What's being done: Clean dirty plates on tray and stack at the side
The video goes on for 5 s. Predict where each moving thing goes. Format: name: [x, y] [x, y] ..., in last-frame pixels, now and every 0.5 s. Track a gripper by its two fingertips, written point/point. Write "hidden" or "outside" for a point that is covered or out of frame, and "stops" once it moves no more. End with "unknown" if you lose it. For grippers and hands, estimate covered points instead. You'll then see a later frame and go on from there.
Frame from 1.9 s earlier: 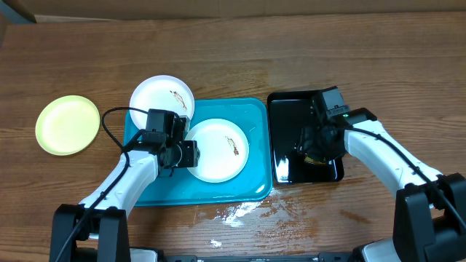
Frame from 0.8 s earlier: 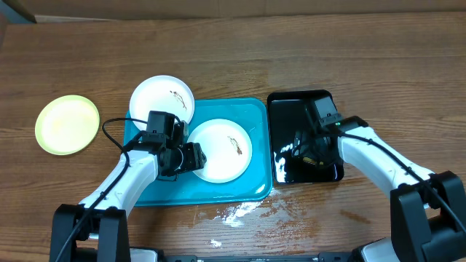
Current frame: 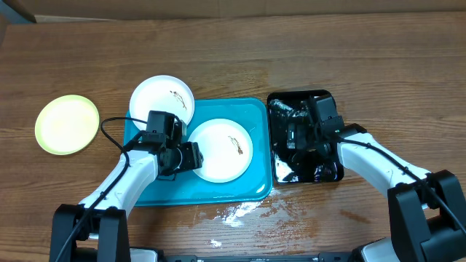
white plate: [221, 151] [221, 151] [221, 150] [222, 150] [223, 149] [224, 149] [224, 148] [224, 147] [224, 147] [225, 146] [223, 140]
yellow and green sponge: [302, 149] [303, 146] [304, 146] [304, 148] [305, 150] [305, 150] [305, 149] [305, 146] [304, 137] [304, 128] [303, 124]
robot's left gripper: [183, 163]/[202, 158] [181, 161]/[200, 156] [183, 159]/[199, 155] [186, 160]/[197, 158] [186, 147]/[197, 146] [192, 154]/[193, 154] [186, 151]/[196, 150] [191, 153]/[197, 152] [193, 152]/[193, 152] stops
robot's right gripper: [290, 134]/[320, 133] [296, 128]/[314, 127] [293, 124]/[319, 124] [299, 142]/[313, 144] [292, 141]/[318, 144] [293, 133]/[321, 133] [295, 137]/[319, 137] [302, 140]/[310, 141] [301, 124]/[302, 124] [303, 120]/[303, 120] [307, 114]/[307, 114]

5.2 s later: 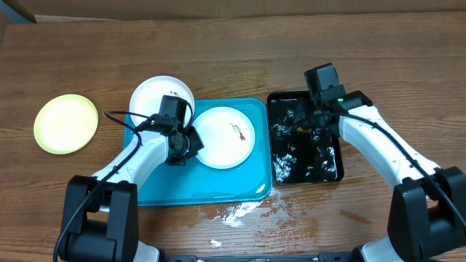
yellow and green sponge: [303, 122] [259, 113] hidden hidden hidden hidden hidden hidden [228, 122] stops
robot's right gripper: [303, 114]/[303, 115] [257, 112]/[258, 112] [231, 127]/[231, 127] [224, 131]/[242, 124] [225, 134]/[246, 125] [234, 141]/[241, 138] [241, 144]/[242, 144] [237, 139]/[237, 139] [234, 132]/[235, 132] [236, 126]/[236, 126] [231, 132]/[231, 131]

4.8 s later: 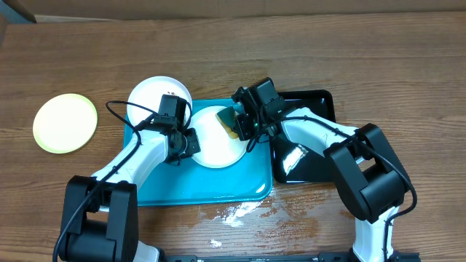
white plate: [217, 137] [219, 141] [220, 143] [220, 146] [221, 146] [220, 134] [219, 114] [217, 94] [218, 91] [236, 118] [239, 141]
yellow and green sponge: [229, 122] [223, 125] [225, 118] [225, 129] [230, 112] [251, 109] [280, 119] [309, 129] [315, 131] [313, 129] [312, 121]
robot's left gripper: [189, 149]/[189, 149] [188, 150]/[188, 150] [188, 151]/[189, 151] [189, 152]/[189, 152] [189, 152]/[189, 152] [184, 149]/[184, 149] [170, 120]/[170, 120] [190, 93]/[190, 93] [196, 86]/[196, 86] [212, 111]/[212, 112] [208, 134]/[208, 134]
robot's right gripper: [234, 129]/[234, 129] [226, 135]/[227, 135] [233, 121]/[233, 121] [233, 137]/[233, 137] [225, 139]/[225, 139] [288, 97]/[288, 97] [318, 120]/[318, 120] [318, 135]/[318, 135] [317, 135]/[317, 135] [313, 135]/[314, 135] [315, 123]/[315, 123]

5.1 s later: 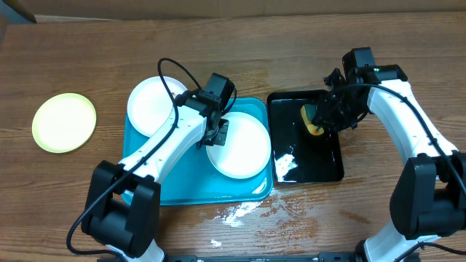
yellow and green sponge: [312, 119] [307, 119] [267, 133] [241, 140] [236, 139] [239, 127] [245, 112] [248, 103] [245, 115] [241, 127] [234, 142]
robot's right gripper: [315, 124]/[315, 124] [309, 124]/[310, 124] [264, 137]/[264, 137] [241, 145]/[241, 145] [238, 142]/[238, 142] [242, 143]/[242, 143] [256, 126]/[256, 126] [257, 103]/[257, 103] [233, 144]/[233, 144] [245, 157]/[245, 157] [232, 152]/[232, 152]

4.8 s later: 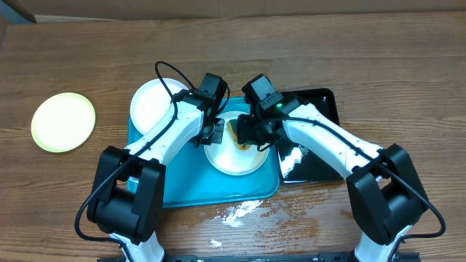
white plate: [236, 143] [236, 143] [235, 142] [234, 141] [233, 137] [232, 126] [233, 110] [247, 90] [267, 73] [290, 57] [302, 56]
yellow and green sponge: [239, 134] [228, 153] [236, 144] [241, 127] [255, 127] [300, 158] [309, 153] [321, 141] [321, 148] [318, 159] [317, 163]
robot's left gripper: [205, 138]/[205, 138] [205, 138]/[205, 138] [205, 137]/[205, 137] [203, 137]/[203, 137] [201, 135]/[201, 135] [202, 119]/[202, 119] [204, 102]/[204, 102] [210, 81]/[210, 81] [253, 66]/[253, 66] [265, 53]/[265, 53] [280, 53]/[280, 53]
robot's right gripper: [242, 141]/[242, 141] [230, 166]/[230, 166] [245, 157]/[245, 157] [234, 122]/[235, 122] [272, 120]/[272, 120] [310, 163]/[310, 163] [309, 162]/[309, 162] [326, 143]/[326, 143] [322, 153]/[331, 156] [312, 151]/[337, 159] [309, 148]/[339, 158]

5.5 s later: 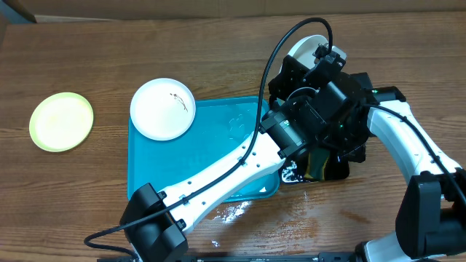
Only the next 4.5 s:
white plate: [307, 64] [297, 60] [307, 58] [198, 65] [100, 80] [55, 117] stops
white plate: [162, 109] [162, 109] [162, 109] [162, 109] [162, 109] [162, 109] [163, 109] [163, 109] [165, 112] [173, 125]
robot's left gripper: [286, 57]/[286, 57] [271, 55]/[271, 55] [286, 54]/[286, 54] [239, 60]/[239, 60] [45, 106]/[45, 105] [29, 138]/[29, 137] [61, 135]/[69, 116] [124, 118]/[139, 109] [137, 136]/[149, 130] [147, 139]/[149, 138]

